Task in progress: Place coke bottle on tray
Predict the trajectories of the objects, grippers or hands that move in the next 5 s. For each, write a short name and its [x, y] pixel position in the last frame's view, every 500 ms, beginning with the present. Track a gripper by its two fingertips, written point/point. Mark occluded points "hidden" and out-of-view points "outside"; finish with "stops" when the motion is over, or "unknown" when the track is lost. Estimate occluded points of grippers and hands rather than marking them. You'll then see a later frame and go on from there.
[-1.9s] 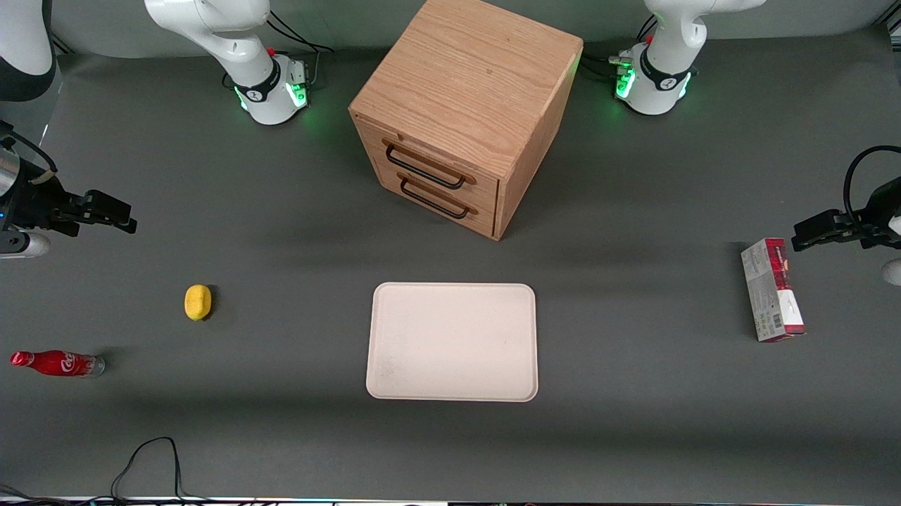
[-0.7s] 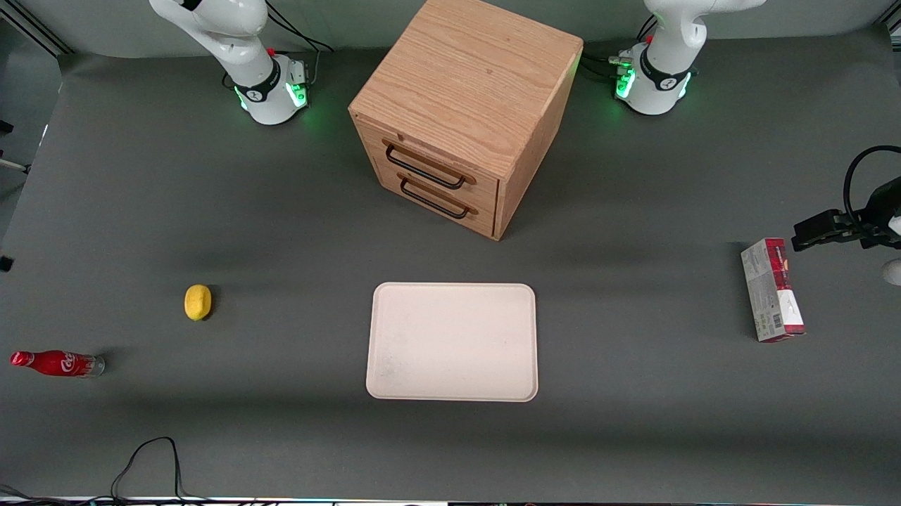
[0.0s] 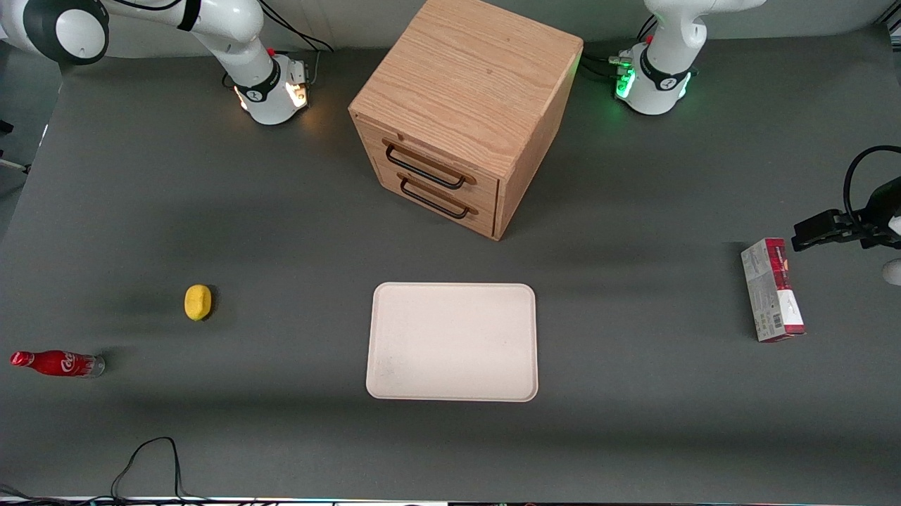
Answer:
red coke bottle: [61, 364] [61, 364] [61, 364] [61, 364] [61, 364] [61, 364] [62, 364] [63, 364] [49, 355] [22, 338] [8, 329]
gripper: outside outside outside/[12, 352] outside/[34, 358] [12, 365]/[52, 363] [13, 366]/[53, 364] [14, 365]/[54, 363] [29, 364]/[49, 363] [31, 364]/[46, 362] [7, 349]/[23, 346] outside

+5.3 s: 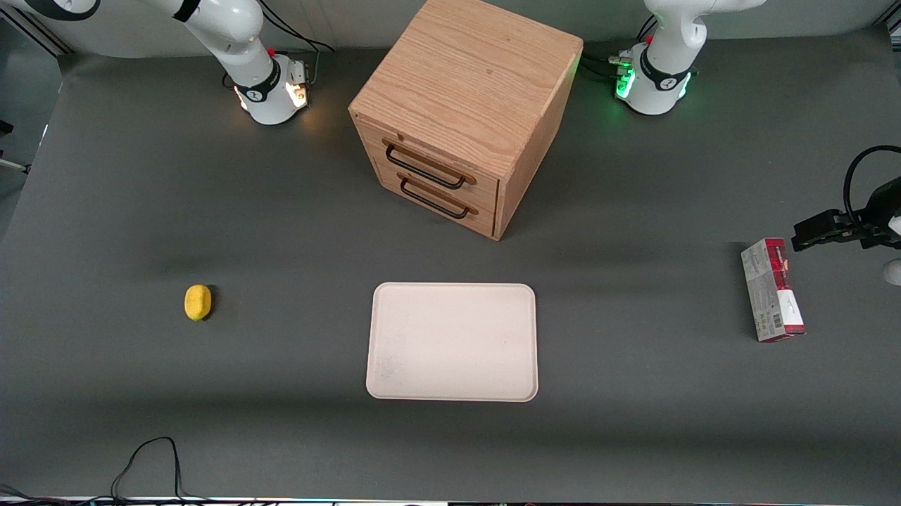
red coke bottle: hidden [26, 279] [158, 286] [310, 284] [358, 299] [376, 328] [384, 346] [386, 351] stops
gripper: outside outside [144, 279]/[166, 272] [300, 275]/[321, 269] [338, 291]/[358, 284] [370, 330]/[387, 324] [376, 345]/[391, 339] [377, 352]/[392, 347] [364, 356]/[402, 344] [339, 326]/[387, 311] [246, 256]/[305, 245]

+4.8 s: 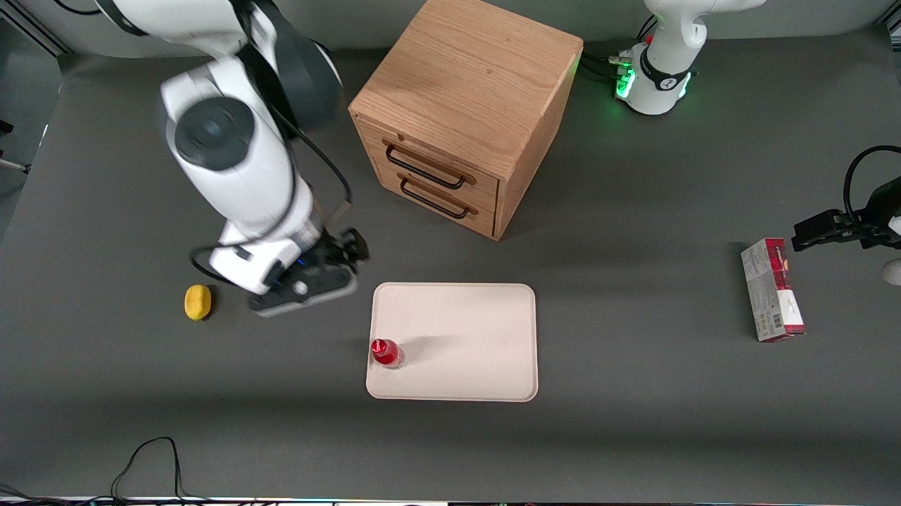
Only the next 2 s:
gripper: [299, 285]/[354, 270] [183, 246]/[243, 240] [85, 225]/[143, 224] [63, 225]/[119, 225] [58, 222]/[114, 222]

